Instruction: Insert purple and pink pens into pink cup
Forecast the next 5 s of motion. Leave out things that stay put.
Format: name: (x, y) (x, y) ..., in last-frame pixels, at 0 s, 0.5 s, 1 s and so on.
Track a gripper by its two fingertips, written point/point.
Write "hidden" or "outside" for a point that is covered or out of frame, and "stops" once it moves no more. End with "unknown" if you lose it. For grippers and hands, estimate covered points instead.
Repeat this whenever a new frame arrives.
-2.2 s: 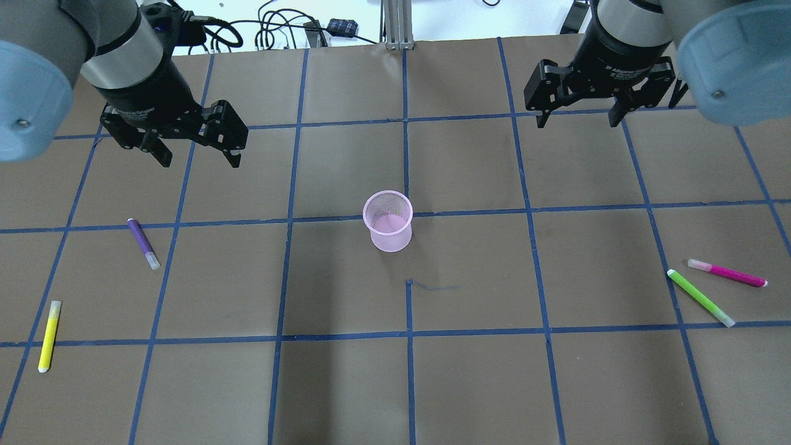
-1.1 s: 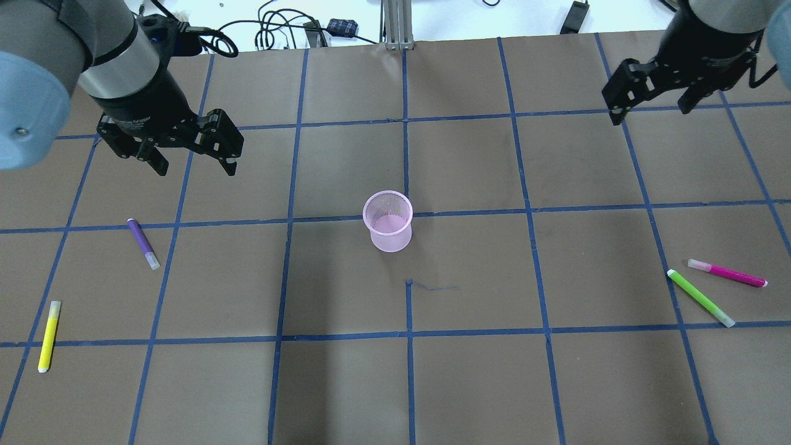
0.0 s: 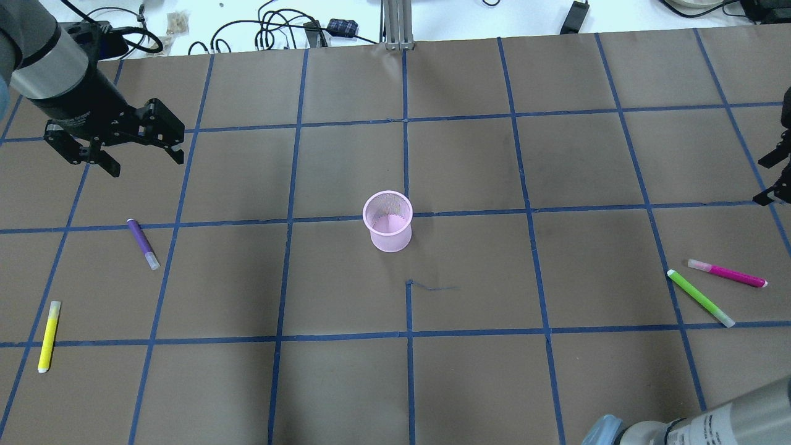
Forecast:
purple pen: (143, 244) (143, 244) (143, 244) (143, 244) (143, 244) (143, 244) (143, 244) (143, 243) (138, 230) (129, 203) (131, 195)
pink pen: (727, 273) (727, 273) (727, 273) (727, 273) (727, 272) (730, 271) (704, 232) (668, 191) (579, 169) (462, 157) (418, 179)
robot's left gripper: (123, 172)/(181, 160) (87, 177)/(139, 159) (78, 196)/(125, 175) (90, 217)/(132, 196) (101, 232)/(141, 212) (107, 237)/(146, 217) (118, 235)/(144, 221) (133, 228)/(141, 224) (126, 212)/(133, 207) (115, 182)/(123, 178) (118, 175)/(126, 170)
robot's right gripper: (761, 198)/(767, 164) (761, 242)/(756, 202) (762, 284)/(755, 244) (758, 286)/(752, 251) (753, 283)/(748, 258) (752, 278)/(750, 270) (762, 251)/(761, 242) (689, 195)/(690, 186) (572, 167)/(574, 158) (482, 161)/(486, 151) (430, 187)/(432, 177)

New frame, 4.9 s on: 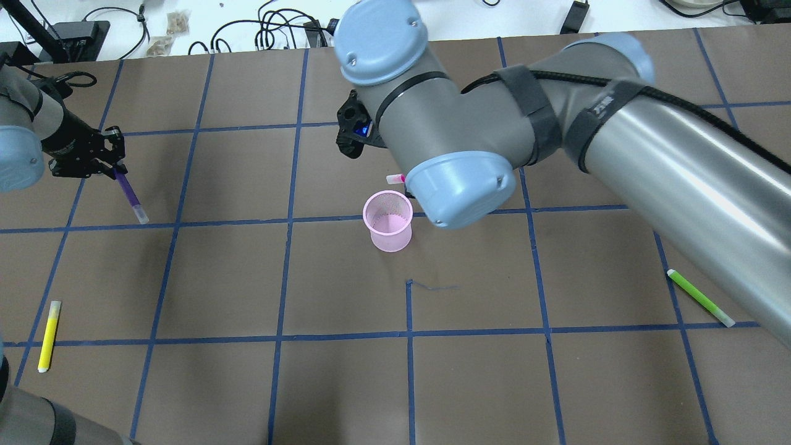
purple pen: (131, 195) (131, 195) (132, 195) (139, 188) (198, 159) (297, 134) (355, 159) (369, 178) (375, 193) (378, 198) (380, 202)
pink pen: (418, 179) hidden hidden hidden (395, 216) stops
robot's left gripper: (118, 175)/(125, 171) (119, 174)/(126, 170) (119, 174)/(127, 170) (122, 166)/(129, 162) (178, 126)/(186, 122) (284, 103)/(292, 100) (339, 131)/(348, 127) (355, 146)/(364, 142) (353, 156)/(361, 152) (359, 166)/(367, 162) (361, 172)/(370, 168)
robot's right gripper: (436, 181)/(438, 171) (419, 208)/(420, 198) (414, 217)/(415, 203) (430, 200)/(439, 154) (492, 149)/(522, 104) (517, 132)/(576, 110) (527, 133)/(596, 134) stops

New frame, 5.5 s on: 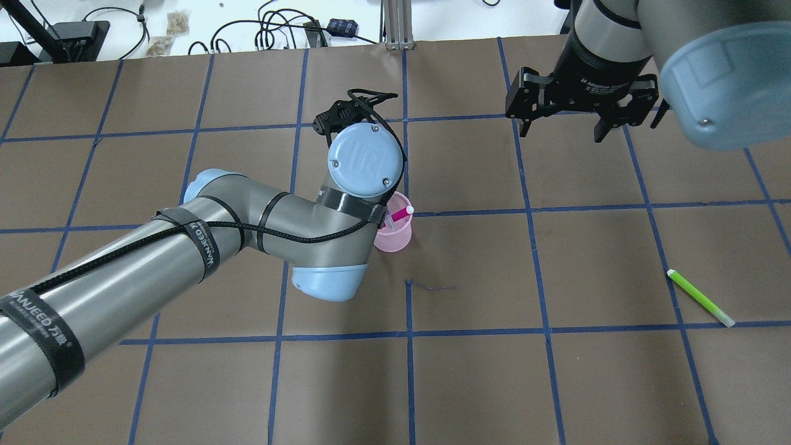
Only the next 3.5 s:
robot's left gripper: (363, 174)/(371, 170) (365, 179)/(378, 173) (353, 176)/(389, 161) (310, 148)/(359, 134) (235, 140)/(290, 128) (178, 149)/(238, 139) (166, 169)/(229, 165) (167, 182)/(230, 182)

